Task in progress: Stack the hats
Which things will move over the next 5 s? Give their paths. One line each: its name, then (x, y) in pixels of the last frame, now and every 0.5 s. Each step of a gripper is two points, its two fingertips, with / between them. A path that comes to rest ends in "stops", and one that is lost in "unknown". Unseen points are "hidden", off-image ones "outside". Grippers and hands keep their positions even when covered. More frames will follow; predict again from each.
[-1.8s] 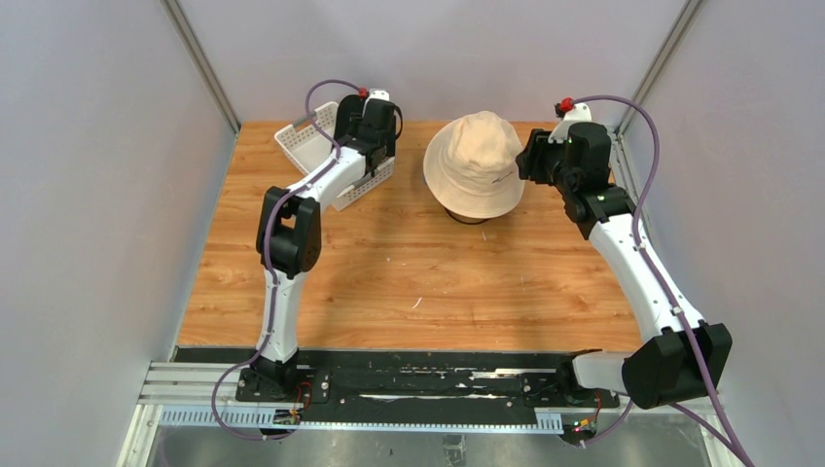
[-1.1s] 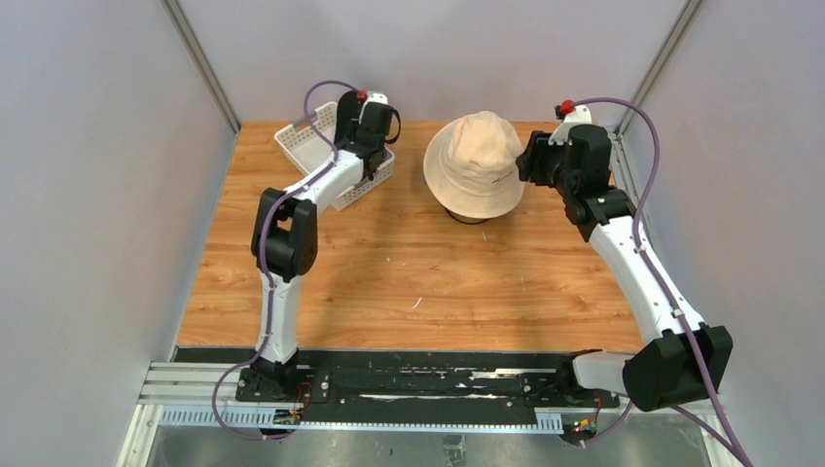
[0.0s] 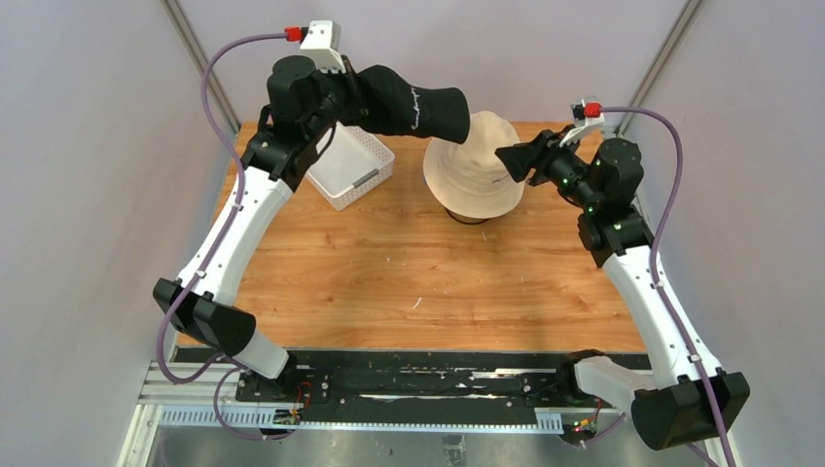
black bucket hat: (410, 106) (421, 113) (432, 121) (438, 107) (444, 93) (449, 86) (451, 114) (477, 119) (484, 135) stops
robot's left gripper: (370, 82)/(370, 82) (383, 90)/(383, 90) (397, 95)/(397, 95) (414, 103)/(414, 103) (360, 96)/(400, 98) (363, 116)/(401, 117) (369, 123)/(405, 124) (374, 127)/(409, 128) (380, 127)/(414, 128) (391, 139)/(422, 137) (406, 120)/(420, 113)
robot's right gripper: (497, 149)/(512, 146) (477, 141)/(486, 138) (468, 136)/(472, 134) (466, 131)/(466, 131) (476, 68)/(476, 68) (465, 42)/(465, 42) (463, 89)/(463, 89) (511, 102)/(510, 102) (518, 141)/(518, 141) (520, 153)/(520, 153) (519, 153)/(519, 153)

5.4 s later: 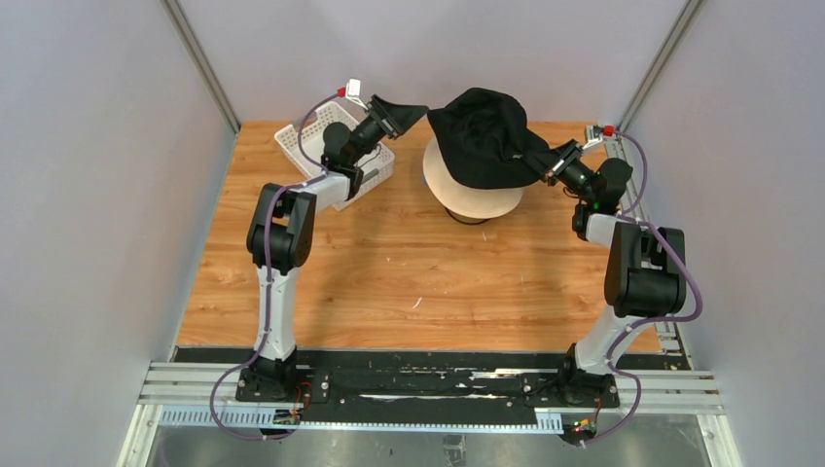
black bucket hat: (486, 139) (487, 140) (488, 140) (489, 141) (486, 151) (486, 156) (485, 157) (478, 154) (472, 152) stops
beige bucket hat: (474, 165) (474, 165) (474, 165) (474, 165) (473, 166) (472, 166) (471, 165) (468, 162) (464, 160) stops
robot's left gripper: (421, 111)/(426, 107) (423, 118)/(428, 113) (430, 124)/(435, 118) (441, 121)/(442, 119) (437, 136)/(437, 135) (434, 152)/(434, 152) (433, 156)/(433, 156) (431, 157)/(431, 157) (428, 159)/(428, 159) stops
robot's right gripper: (519, 152)/(519, 153) (519, 152)/(519, 153) (519, 152)/(519, 153) (523, 152)/(523, 152) (523, 151)/(523, 151) (522, 155)/(522, 155) (521, 156)/(521, 156) (513, 148)/(514, 148) (510, 150)/(511, 150) (503, 150)/(504, 150) (500, 150)/(501, 150)

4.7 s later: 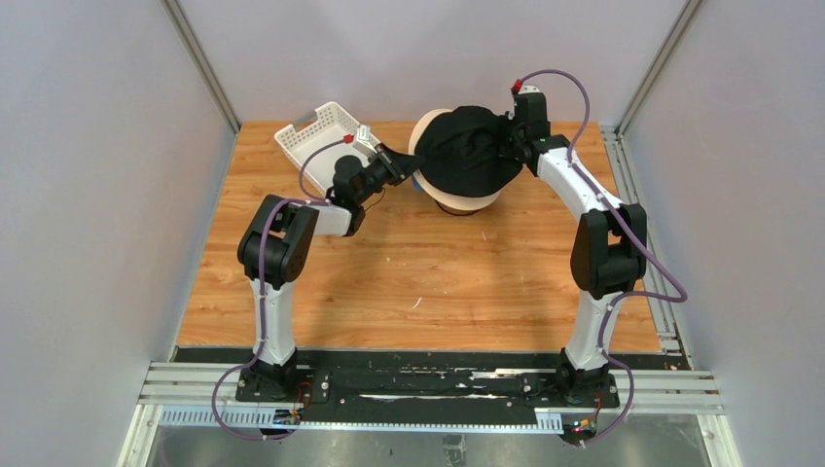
robot's left gripper: (424, 161)/(424, 161) (423, 162)/(423, 162) (423, 158)/(423, 158) (423, 161)/(423, 161) (415, 168)/(424, 165) (405, 194)/(416, 191) (393, 193)/(404, 191) (386, 170)/(397, 167) (401, 142)/(413, 140) (411, 142)/(423, 140) (417, 141)/(428, 139)
robot's right gripper: (501, 150)/(501, 150) (500, 151)/(501, 151) (500, 153)/(501, 153) (502, 159)/(503, 159) (502, 167)/(516, 166) (505, 151)/(526, 151) (512, 150)/(533, 150) (524, 165)/(542, 168) (524, 166)/(525, 166) (519, 172)/(519, 172) (510, 172)/(510, 173)

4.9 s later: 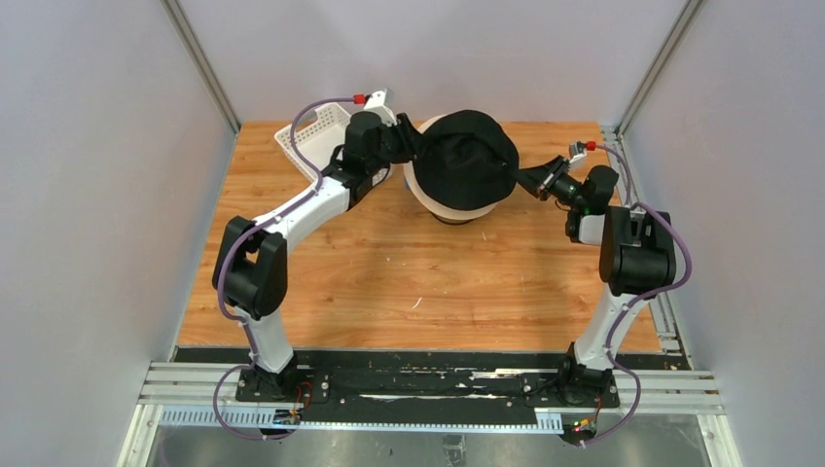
robot's left gripper: (417, 141)/(428, 139) (419, 142)/(431, 140) (415, 153)/(426, 151) (422, 173)/(433, 171) (450, 197)/(461, 196) (430, 217)/(442, 217) (374, 166)/(398, 161) (414, 140)/(426, 136) (415, 148)/(428, 143) (421, 148)/(426, 145) (419, 147)/(419, 147)
robot's right gripper: (510, 172)/(510, 173) (500, 175)/(500, 175) (499, 167)/(500, 167) (498, 145)/(498, 145) (488, 132)/(488, 132) (495, 134)/(498, 137) (532, 124)/(539, 129) (537, 162)/(545, 166) (533, 176)/(541, 180) (531, 179)/(538, 184) (534, 184)/(540, 189)

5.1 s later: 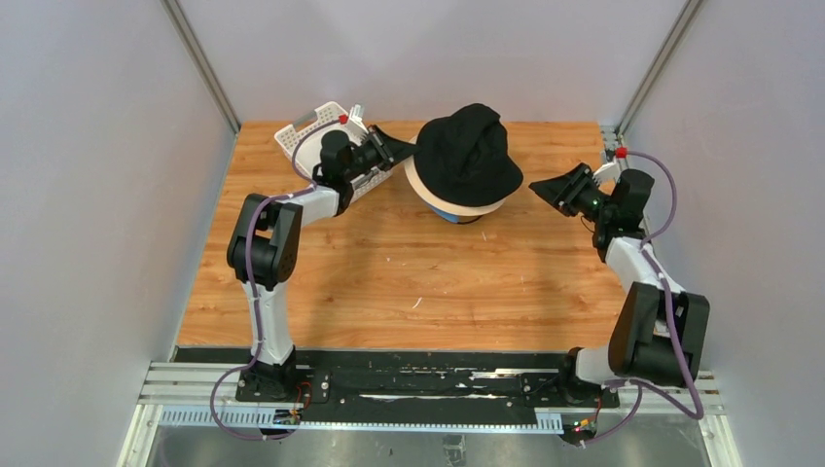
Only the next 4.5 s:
robot's left gripper: (418, 147)/(418, 147) (418, 151)/(418, 151) (418, 153)/(418, 153) (416, 158)/(416, 158) (411, 166)/(411, 166) (410, 169)/(410, 169) (409, 172)/(409, 172) (409, 174)/(409, 174) (401, 194)/(404, 192) (373, 174)/(396, 166)
robot's right gripper: (532, 184)/(537, 190) (527, 177)/(528, 184) (519, 169)/(517, 176) (515, 164)/(515, 164) (508, 171)/(508, 172) (506, 176)/(506, 177) (503, 179)/(503, 180) (502, 180)/(502, 181) (504, 190)/(504, 196) (526, 167)/(537, 173)

